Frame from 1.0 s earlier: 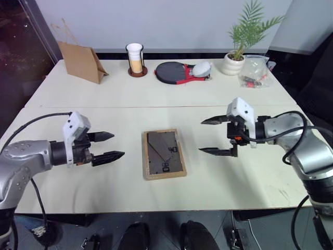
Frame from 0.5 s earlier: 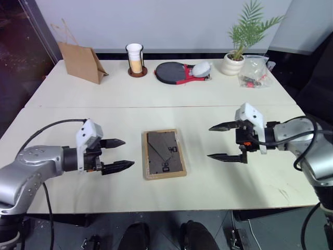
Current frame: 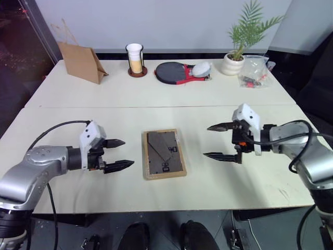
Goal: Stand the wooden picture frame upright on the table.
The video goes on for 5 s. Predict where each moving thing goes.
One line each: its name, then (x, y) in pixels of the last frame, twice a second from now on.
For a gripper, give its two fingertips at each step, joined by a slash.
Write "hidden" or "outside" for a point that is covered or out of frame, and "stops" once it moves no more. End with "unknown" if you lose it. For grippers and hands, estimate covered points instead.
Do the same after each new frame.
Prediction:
wooden picture frame: (164, 154) (164, 154) (160, 153) (157, 155) (157, 155) (155, 154) (153, 151) (158, 141) (162, 133) (163, 131) (161, 129)
left gripper: (125, 143)/(134, 162) (133, 152)/(134, 153) (139, 156)/(139, 158) (133, 158)/(134, 160) (135, 154)/(133, 156) (146, 159)/(143, 161) (144, 160)/(141, 162) (147, 151)/(144, 154) (151, 144)/(147, 147) (152, 143)/(149, 147) (150, 141)/(147, 144)
right gripper: (207, 129)/(203, 154) (197, 140)/(197, 142) (182, 151)/(182, 153) (175, 155)/(175, 157) (184, 153)/(184, 155) (174, 160)/(174, 162) (172, 157)/(172, 158) (175, 128)/(171, 137) (167, 105)/(157, 125) (167, 107)/(157, 128) (186, 99)/(176, 122)

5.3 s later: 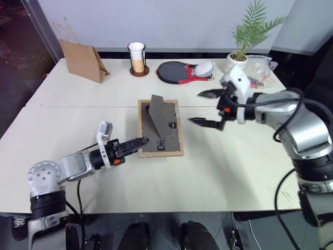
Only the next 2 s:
left gripper: (149, 140)/(146, 143) (149, 141)/(146, 145) (149, 143)/(146, 147) (127, 142)/(131, 151) (106, 135)/(120, 148)
right gripper: (197, 95)/(188, 119) (186, 99)/(183, 115) (163, 115)/(166, 119) (161, 127)/(163, 128) (157, 146)/(159, 143)

